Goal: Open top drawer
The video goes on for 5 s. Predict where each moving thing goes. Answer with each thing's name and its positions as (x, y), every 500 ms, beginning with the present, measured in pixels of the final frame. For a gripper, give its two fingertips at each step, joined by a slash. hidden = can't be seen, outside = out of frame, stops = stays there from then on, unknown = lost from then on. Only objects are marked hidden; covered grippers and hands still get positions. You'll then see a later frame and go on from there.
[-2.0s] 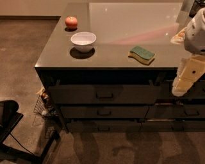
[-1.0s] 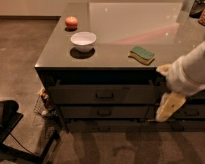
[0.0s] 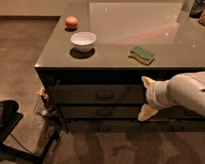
grey drawer with metal handle: (104, 91) (104, 91) (104, 91) (104, 91) (104, 91) (104, 91) (104, 93) (105, 94) stops
robot gripper: (143, 77)/(140, 120) (140, 77)/(138, 119) (133, 80)/(134, 119) (129, 81)/(132, 118) (129, 82)/(133, 114) (131, 85)/(134, 109) (138, 91)/(140, 102) (144, 95)/(146, 104) (143, 96)/(144, 104) (143, 94)/(145, 106) (142, 89)/(145, 114)

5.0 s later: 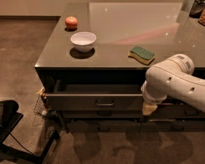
grey drawer with metal handle: (105, 95) (105, 95) (105, 95) (105, 95) (105, 95) (105, 96) (105, 99) (105, 101) (105, 103) (105, 105) (105, 107)
robot gripper: (142, 89)/(145, 114) (139, 79)/(144, 119) (136, 79)/(141, 118) (133, 82)/(138, 116) (132, 87)/(136, 115) (132, 95)/(133, 113) (134, 101)/(135, 112) (134, 103)/(135, 115) (135, 107)/(136, 118) (136, 111)/(138, 122) (138, 114)/(140, 126)

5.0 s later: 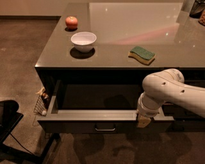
robot gripper: (138, 114)/(140, 126) (138, 114)/(139, 125) (138, 114)/(140, 125) (140, 102)/(143, 125) (142, 91)/(146, 124) (146, 91)/(148, 110) (150, 91)/(151, 96) (143, 91)/(144, 95) (140, 91)/(142, 94) (137, 101)/(138, 104) (136, 109)/(137, 112)

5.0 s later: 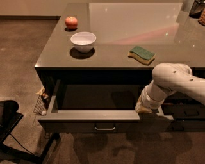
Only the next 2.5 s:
grey drawer with metal handle: (105, 107) (106, 115) (106, 119) (106, 122) stops
robot gripper: (136, 109)/(137, 112) (140, 121)/(141, 125) (142, 128)/(144, 132) (145, 132)/(146, 135) (145, 129)/(147, 139) (145, 124)/(147, 141)

